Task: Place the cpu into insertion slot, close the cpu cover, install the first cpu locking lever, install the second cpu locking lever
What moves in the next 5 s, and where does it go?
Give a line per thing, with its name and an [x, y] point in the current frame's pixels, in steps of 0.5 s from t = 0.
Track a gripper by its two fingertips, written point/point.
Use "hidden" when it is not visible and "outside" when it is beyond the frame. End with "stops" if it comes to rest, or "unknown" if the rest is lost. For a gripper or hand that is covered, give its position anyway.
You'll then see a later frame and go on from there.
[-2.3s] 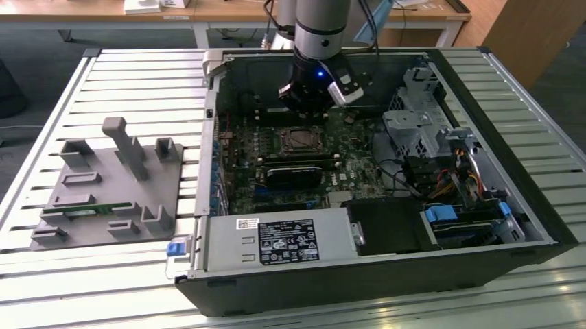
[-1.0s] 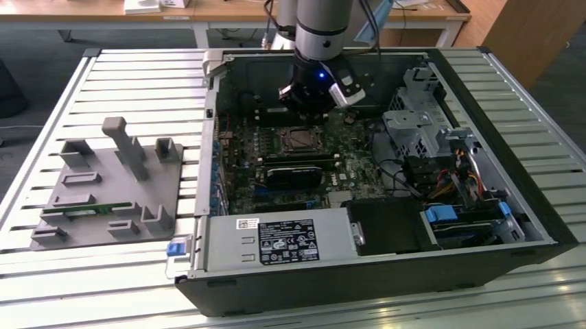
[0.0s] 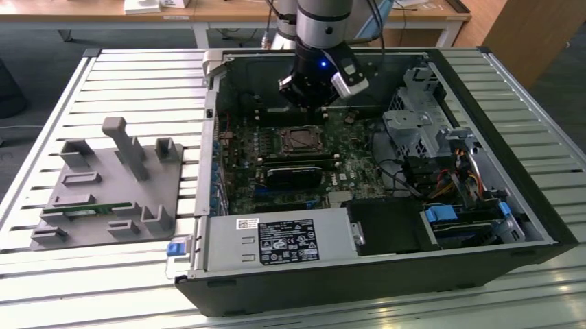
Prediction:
gripper: [308, 124]/[308, 124] [308, 126]/[308, 126] [309, 128]/[309, 128] [310, 131]/[309, 131] [310, 134]/[310, 134] [311, 138]/[311, 138] [312, 143]/[312, 143] [312, 140]/[311, 140] [310, 143]/[310, 143] [304, 146]/[304, 146] [302, 149]/[301, 149]

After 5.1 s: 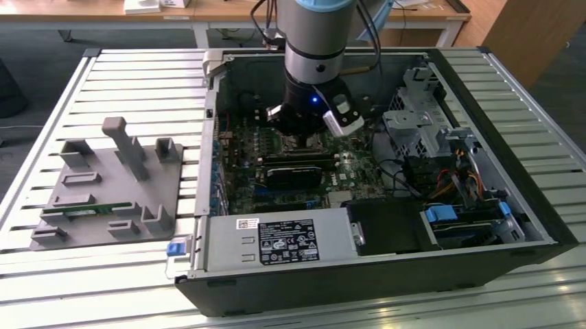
gripper: [301, 149]/[300, 149] [297, 150]/[297, 151] [296, 152]/[296, 152] [296, 150]/[295, 150] [294, 152]/[294, 152] [291, 153]/[290, 153] [290, 156]/[290, 156] [290, 156]/[289, 156] [288, 155]/[288, 155] stops

